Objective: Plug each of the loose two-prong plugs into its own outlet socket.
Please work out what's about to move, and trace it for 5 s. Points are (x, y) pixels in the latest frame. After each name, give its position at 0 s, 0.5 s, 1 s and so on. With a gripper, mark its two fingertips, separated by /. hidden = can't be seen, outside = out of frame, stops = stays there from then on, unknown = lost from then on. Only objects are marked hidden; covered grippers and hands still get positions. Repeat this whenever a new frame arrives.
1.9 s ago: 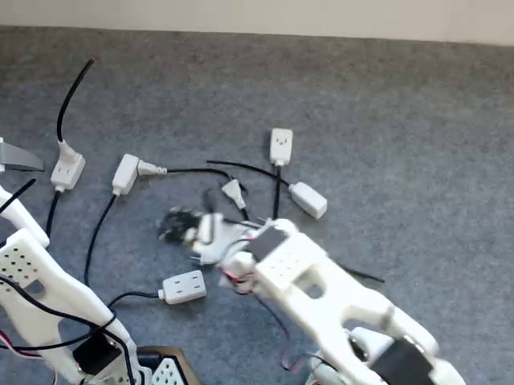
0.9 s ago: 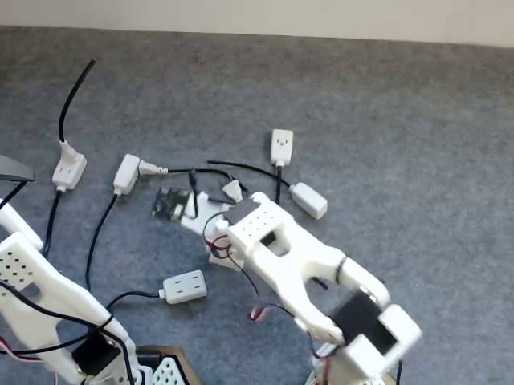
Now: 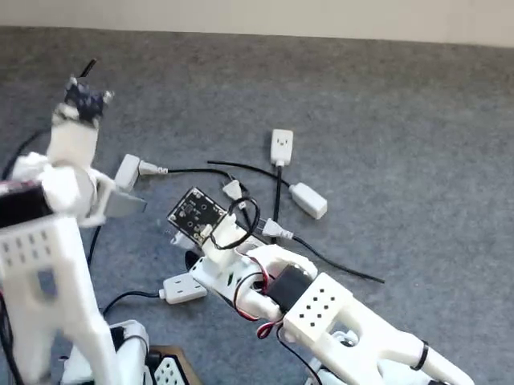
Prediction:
white two-prong plug with black cord: (184, 240) (186, 241) (187, 242) (187, 249) (184, 277) (176, 286) (174, 290) hidden hidden (184, 269) (184, 276)
white outlet socket with black cord: (183, 287) (183, 287) (183, 287) (183, 287) (183, 287) (183, 287) (183, 287) (179, 288) (174, 291) stops
left gripper: (145, 206)/(87, 188) (177, 222)/(116, 207) (185, 230)/(125, 216) (186, 233)/(127, 220) (159, 216)/(102, 205) (111, 188)/(51, 180) (71, 192)/(14, 177) (50, 201)/(2, 183) (54, 202)/(2, 184) (82, 214)/(29, 197) (138, 246)/(91, 233)
right gripper: (186, 249)/(194, 237) (187, 249)/(195, 237) (187, 251)/(195, 239) (190, 259)/(197, 247) (202, 296)/(208, 284) (189, 299)/(194, 287) (178, 298)/(183, 285) (173, 296)/(178, 282) (179, 284)/(184, 271) (184, 278)/(190, 265) (184, 284)/(191, 271)

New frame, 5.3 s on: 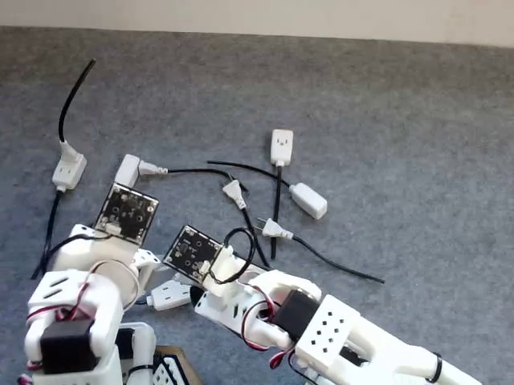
left gripper: (171, 265)/(128, 255) (166, 257)/(131, 252) (161, 248)/(116, 242) (122, 227)/(72, 218) (37, 198)/(0, 183) (22, 210)/(0, 195) (10, 219)/(0, 205) stops
right gripper: (185, 287)/(191, 274) (181, 280)/(188, 267) (181, 278)/(188, 266) (182, 285)/(188, 272) (178, 291)/(180, 278) (174, 293)/(172, 280) (171, 295)/(167, 281) (175, 292)/(171, 278) (176, 290)/(172, 277) stops

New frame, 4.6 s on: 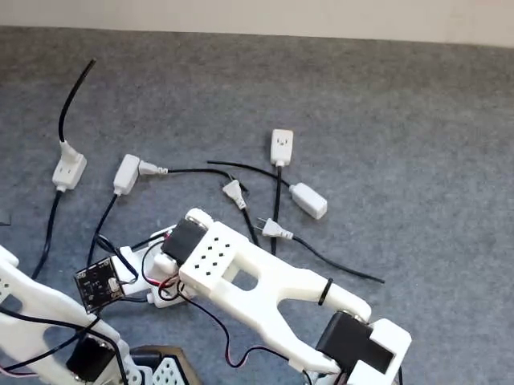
white two-prong plug with black cord: hidden hidden hidden hidden (179, 253) (177, 241) hidden hidden hidden hidden hidden
white outlet socket with black cord: (171, 292) (170, 289) (170, 288) (170, 285) (169, 278) (166, 266) (166, 266) hidden hidden (9, 186) (12, 186)
white outlet socket with inserted plug: (68, 168) (68, 168) (68, 168) (68, 168) (68, 168) (68, 168) (68, 168) (68, 168) (63, 168) (42, 166) (42, 166)
left gripper: (10, 219)/(0, 205) (10, 219)/(0, 205) (10, 218)/(0, 203) (39, 208)/(15, 185) (96, 221)/(60, 179) (143, 292)/(130, 240) (159, 295)/(149, 248) (131, 254)/(120, 221) (90, 216)/(79, 193) (17, 194)/(4, 168) (33, 185)/(6, 160)
right gripper: (176, 289)/(171, 275) (177, 287)/(173, 274) (179, 288)/(175, 268) (180, 262)/(180, 237) (188, 207)/(201, 180) (258, 210)/(281, 189) (269, 271)/(295, 247) (268, 271)/(295, 247) (267, 271)/(294, 247) (268, 270)/(294, 246) (273, 267)/(301, 244)

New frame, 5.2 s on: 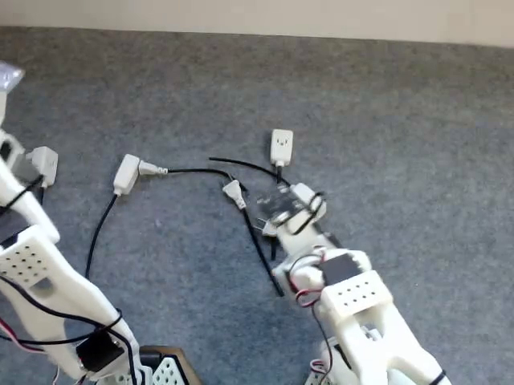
white outlet socket with black cord: (308, 200) (308, 200) (308, 200) (308, 200) (308, 200) (308, 200) (308, 200) (307, 200) (294, 206) (248, 234) (216, 280)
white outlet socket with black cord: (281, 148) (281, 148) (281, 148) (281, 148) (281, 148) (281, 148) (281, 148) (281, 147) (263, 156) (178, 206) (145, 225)
white two-prong plug with black cord: (275, 229) (275, 229) (275, 229) (275, 229) (275, 229) (275, 229) (275, 229) (275, 230) (273, 241) (263, 292) (259, 312)
left gripper: (39, 181)/(6, 156) (143, 139)/(131, 124) (275, 160)/(263, 140) (277, 162)/(267, 143) (274, 173)/(269, 156) (170, 151)/(162, 135) (70, 146)/(61, 132) (4, 201)/(0, 183) outside outside outside
right gripper: (275, 266)/(304, 243) (363, 223)/(397, 223) (349, 225)/(384, 221) (349, 225)/(383, 221) (349, 225)/(383, 221) (328, 214)/(360, 205) (308, 207)/(337, 192) (294, 212)/(315, 191) (287, 215)/(302, 196) (241, 245)/(254, 223) (212, 292)/(221, 268)

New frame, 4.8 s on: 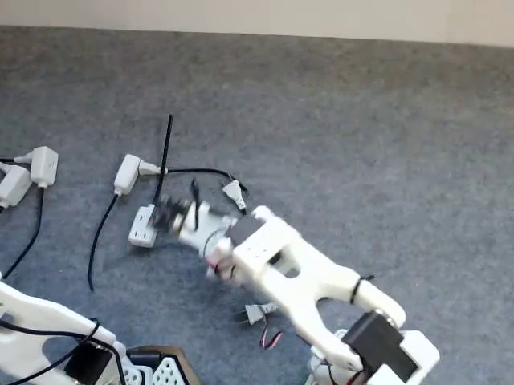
white outlet socket with black cord: (225, 261) (208, 295) (209, 282) (210, 296) (212, 305) (211, 314) stops
right gripper: (219, 273)/(230, 249) (205, 307)/(212, 283) (206, 295)/(214, 270) (208, 308)/(216, 284) (210, 316)/(218, 291) (212, 325)/(219, 300) (221, 324)/(227, 299) (230, 323)/(235, 298) (243, 322)/(245, 297) (264, 322)/(261, 301) (259, 313)/(258, 298)

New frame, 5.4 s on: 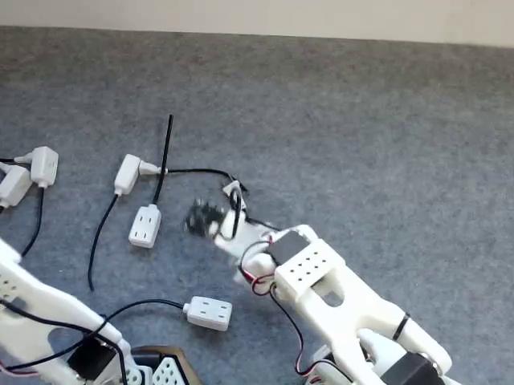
white outlet socket with black cord: (208, 313) (208, 313) (208, 313) (208, 313) (209, 313) (205, 306) (186, 271) (182, 257) stops
white two-prong plug with black cord: (251, 271) (299, 188) (315, 180) (314, 180) (313, 180) (312, 181) (311, 183) (306, 186) (301, 193) (243, 204) (201, 211)
left gripper: outside (74, 178)/(52, 148) (177, 297)/(175, 257) (189, 308)/(189, 273) (201, 320)/(203, 289) (206, 322)/(209, 295) (185, 286)/(186, 259) (181, 273)/(180, 246) (192, 303)/(180, 245) (135, 260)/(122, 219) (90, 223)/(79, 199)
right gripper: (249, 279)/(256, 266) (297, 194)/(308, 184) (312, 186)/(323, 177) (311, 186)/(322, 178) (310, 187)/(322, 178) (310, 187)/(321, 178) (308, 190)/(319, 180) (303, 192)/(315, 182) (299, 200)/(310, 190) (242, 211)/(252, 200) (200, 219)/(209, 207)

